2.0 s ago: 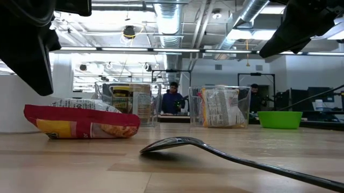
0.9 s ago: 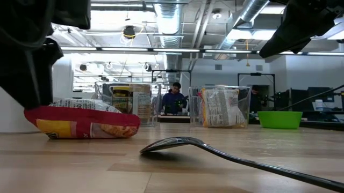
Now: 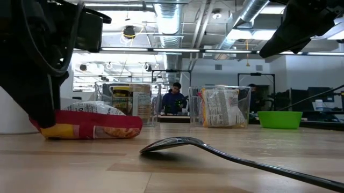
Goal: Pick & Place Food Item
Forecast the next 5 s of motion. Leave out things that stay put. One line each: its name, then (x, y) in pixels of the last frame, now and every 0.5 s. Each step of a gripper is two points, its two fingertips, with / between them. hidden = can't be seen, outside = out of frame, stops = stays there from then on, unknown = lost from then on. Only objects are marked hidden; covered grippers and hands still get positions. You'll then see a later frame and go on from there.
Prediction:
red and yellow ramen packet: (85, 122) (89, 122) (90, 122) (97, 121) stops
robot's left gripper: (56, 125)/(49, 125) (57, 128)/(51, 127) (59, 122)/(55, 121) (77, 102)/(75, 101) (71, 90)/(71, 90) (121, 2)/(121, 2) (102, 55)/(102, 55) (68, 97)/(68, 97) (66, 103)/(67, 103) (58, 105)/(62, 101) (61, 107)/(69, 104)

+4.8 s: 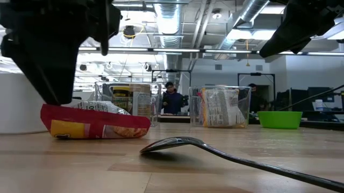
red and yellow ramen packet: (95, 121) (95, 121) (95, 122) (95, 122) (95, 121) (96, 88) (109, 61) (125, 38) (152, 37) (179, 35) (192, 32)
robot's left gripper: (58, 107)/(66, 103) (57, 108)/(65, 106) (48, 126)/(56, 125) (52, 127)/(55, 126) (52, 125)/(52, 125) (87, 54)/(87, 54) (105, 21)/(105, 21) outside outside outside outside
robot's right gripper: (262, 55)/(262, 55) (262, 55)/(262, 55) (262, 55)/(262, 55) (262, 55)/(262, 55) (262, 55)/(262, 55) (262, 56)/(262, 56) (262, 55)/(262, 55) (251, 53)/(251, 53) (248, 29)/(248, 29) (252, 11)/(252, 12) outside/(239, 12)

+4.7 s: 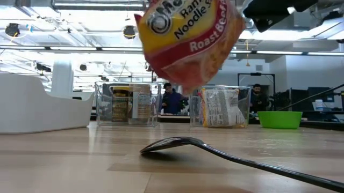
red and yellow ramen packet: (190, 34) (193, 30) (197, 26) (195, 28) (196, 27) (197, 26) (200, 36) (204, 36) (212, 32) (218, 38) (220, 55)
robot's right gripper: (251, 10)/(247, 14) outside/(236, 12) (246, 8)/(225, 26) (242, 21)/(226, 33) (241, 21)/(229, 30) (240, 22)/(233, 27) (239, 25)/(236, 27) (241, 29)/(238, 30) (232, 6)/(231, 8) (234, 20)/(234, 21) (236, 49)/(236, 50)

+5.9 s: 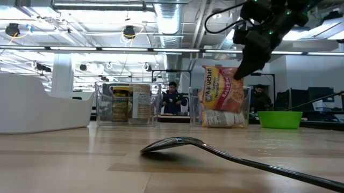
robot's right gripper: (234, 79)/(234, 79) (233, 81)/(233, 81) (234, 82)/(234, 82) (234, 82)/(235, 83) (232, 81)/(235, 84) (233, 67)/(236, 71) (235, 65)/(235, 67) (230, 84)/(230, 84) (229, 80)/(229, 80) (234, 59)/(234, 59) (255, 22)/(255, 22)

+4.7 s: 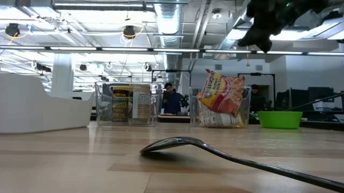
robot's right gripper: (238, 46)/(238, 46) (277, 0)/(277, 0) (299, 1)/(299, 1) (298, 26)/(298, 26) (297, 33)/(297, 33) (290, 36)/(290, 36) (285, 38)/(285, 38) (286, 40)/(286, 40) (287, 46)/(287, 46) stops

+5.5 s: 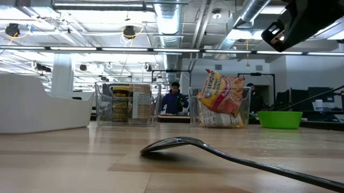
robot's right gripper: (287, 45)/(287, 45) (287, 45)/(287, 45) (286, 45)/(286, 45) (286, 43)/(286, 43) (283, 39)/(283, 39) stops

